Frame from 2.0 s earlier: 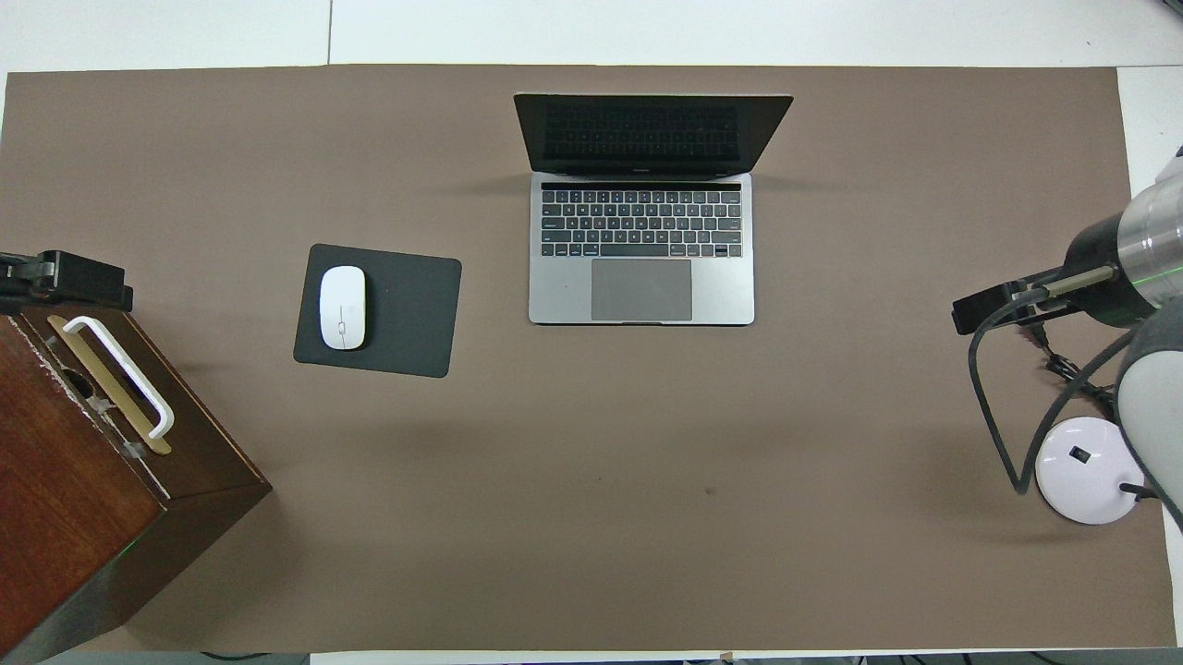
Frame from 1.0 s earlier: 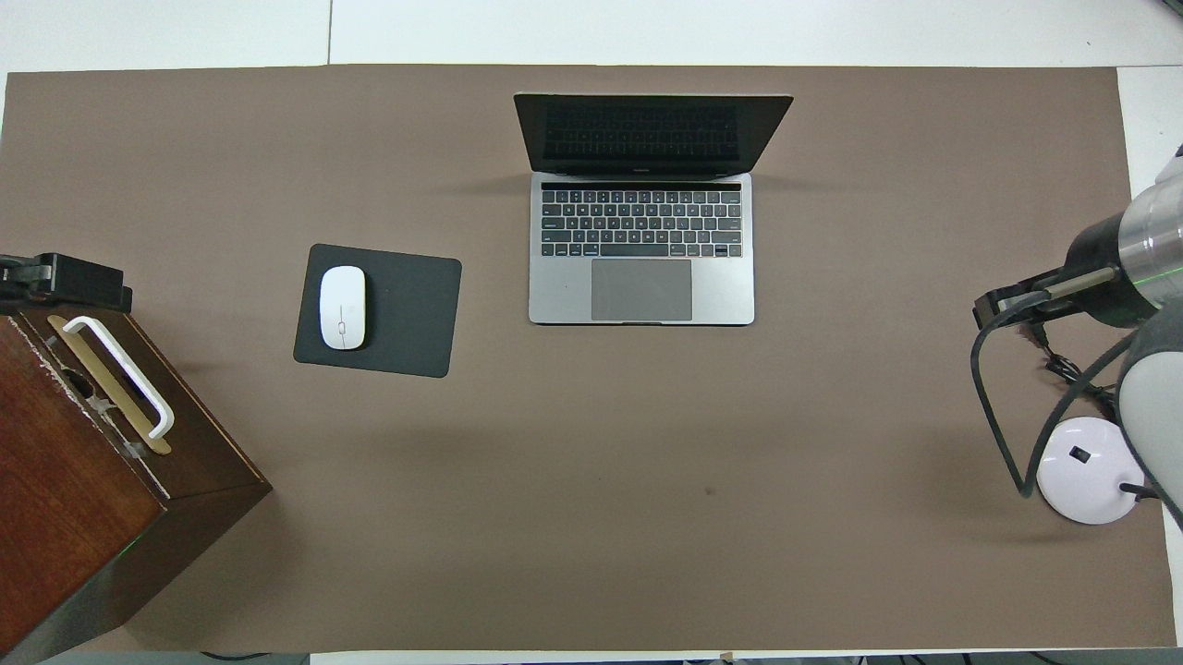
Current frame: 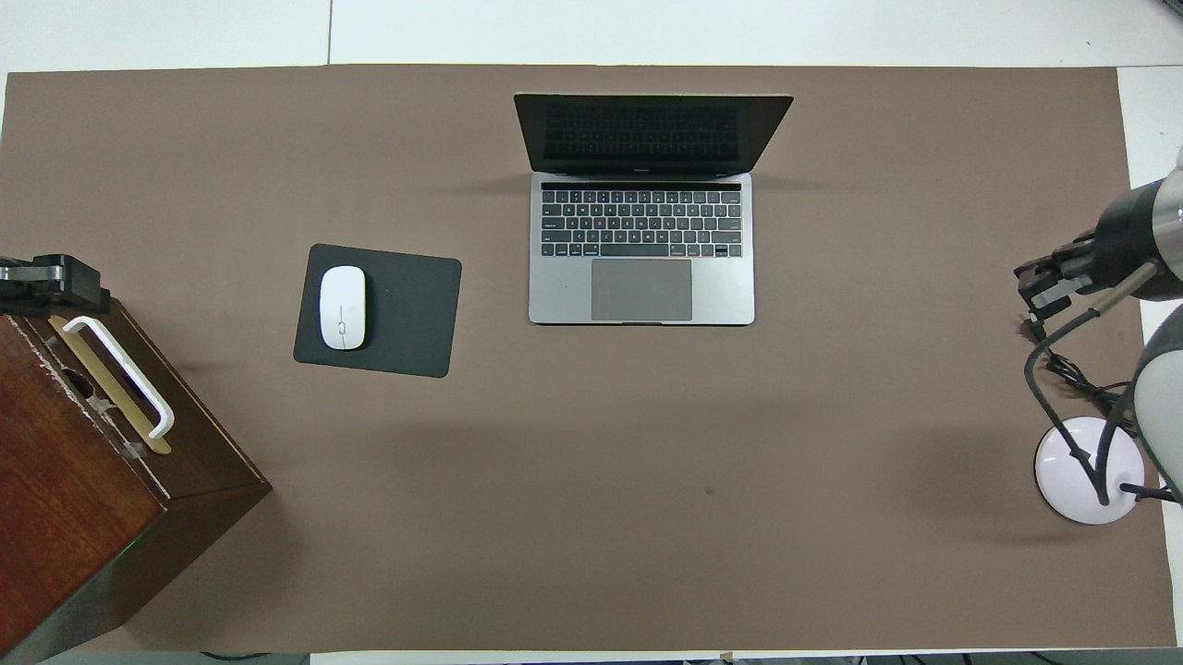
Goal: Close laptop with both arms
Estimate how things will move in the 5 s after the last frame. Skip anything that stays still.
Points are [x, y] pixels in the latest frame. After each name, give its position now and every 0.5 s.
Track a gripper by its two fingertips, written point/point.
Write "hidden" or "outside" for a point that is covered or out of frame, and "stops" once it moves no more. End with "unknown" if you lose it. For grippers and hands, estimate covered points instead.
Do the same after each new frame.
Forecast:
robot's left gripper: [97, 300]/[37, 306] [92, 258]/[91, 258] [147, 246]/[146, 246] [311, 309]/[310, 309] [429, 349]/[429, 349] [487, 342]/[486, 342] [514, 311]/[514, 311] [532, 290]/[531, 289] [546, 287]/[546, 286] stops
robot's right gripper: [1027, 276]/[1027, 277] [1000, 253]/[1000, 253] [1000, 207]/[1000, 208] [952, 140]/[951, 141] [890, 98]/[890, 99] [834, 66]/[834, 67] [793, 41]/[793, 42] [727, 58]/[727, 59] [728, 54]/[728, 55] [721, 58]/[721, 59] [716, 60]/[716, 60]

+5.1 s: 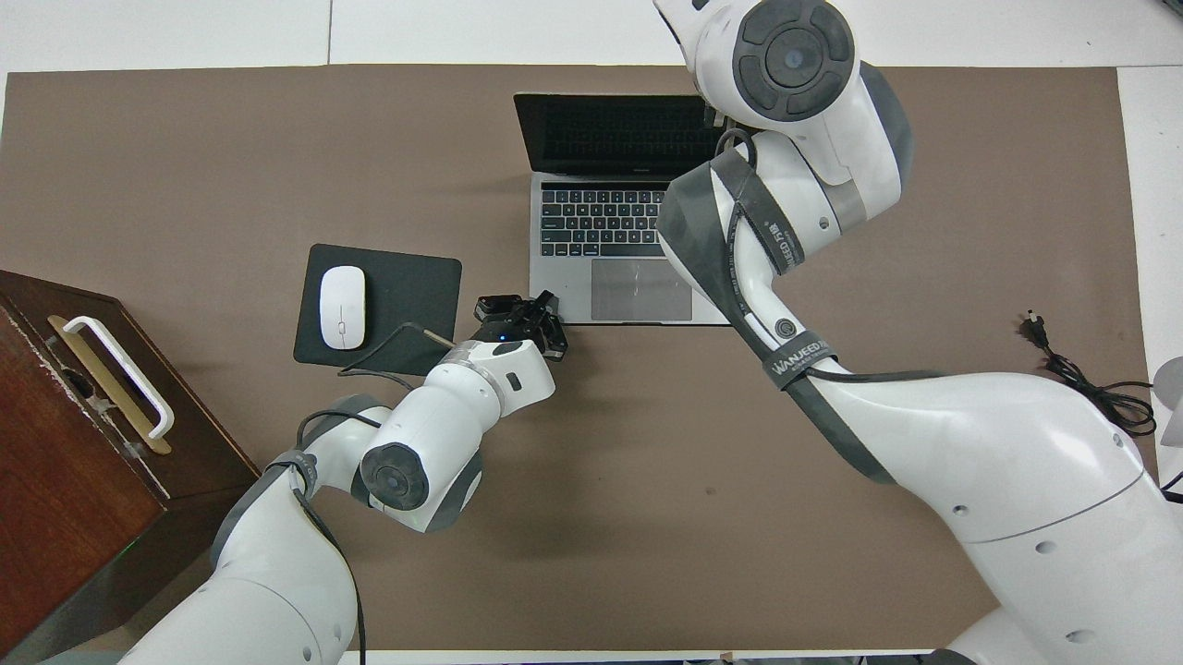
silver laptop: [647, 207] [647, 207] [647, 208] [647, 217] [647, 226] [645, 238] [644, 245] stops
robot's right gripper: [716, 60]/[716, 61] [712, 65]/[712, 66] [695, 78]/[695, 79] [680, 100]/[679, 101] [672, 121]/[672, 122] [670, 150]/[670, 150] [669, 189]/[668, 189] [669, 203]/[669, 204] [668, 216]/[667, 216] [665, 223]/[665, 223] [666, 230]/[665, 231]

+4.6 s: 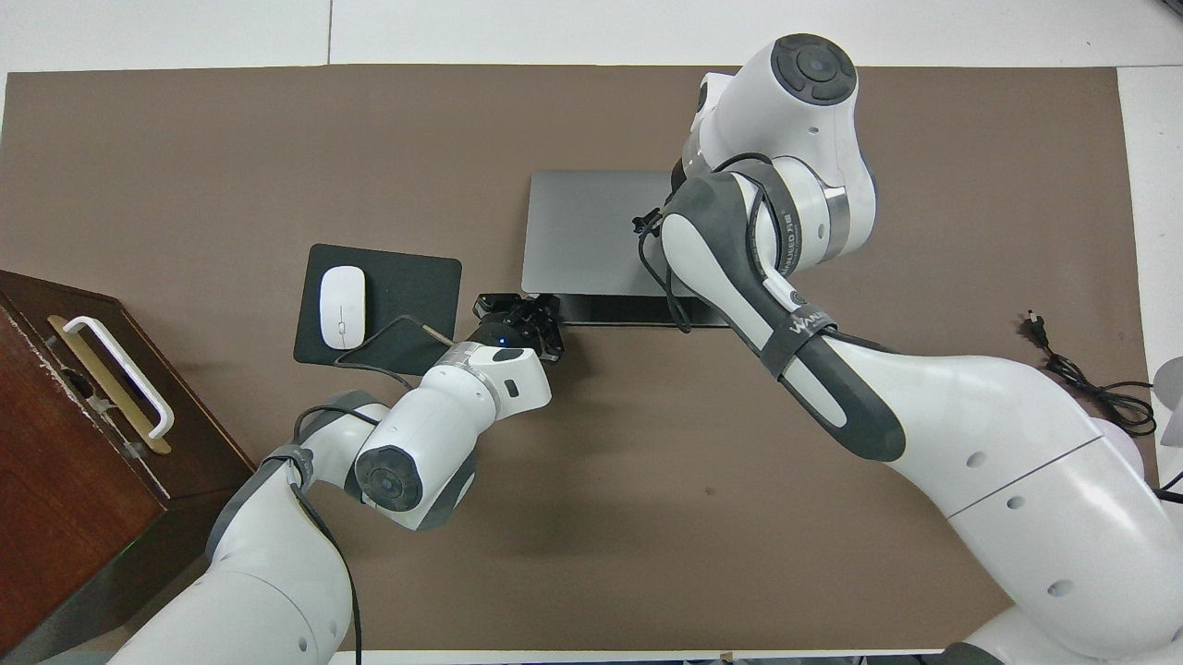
robot's left gripper: [544, 293]/[544, 293] [544, 293]/[544, 293] [544, 293]/[544, 293] [544, 293]/[544, 293] [543, 293]/[543, 293] [533, 291]/[533, 290] [496, 295]/[496, 295] [459, 303]/[459, 303] [402, 304]/[402, 304] [260, 309]/[259, 309] [175, 317]/[103, 308]
robot's right gripper: [665, 223]/[665, 224] [666, 232]/[665, 233] [668, 242]/[668, 242] [669, 244]/[669, 244] [685, 232]/[685, 233] [754, 231]/[754, 231] [864, 253]/[857, 257] [937, 276]/[895, 302] [1026, 269]/[935, 322] [1069, 293]/[977, 331] [1071, 284]/[976, 321]

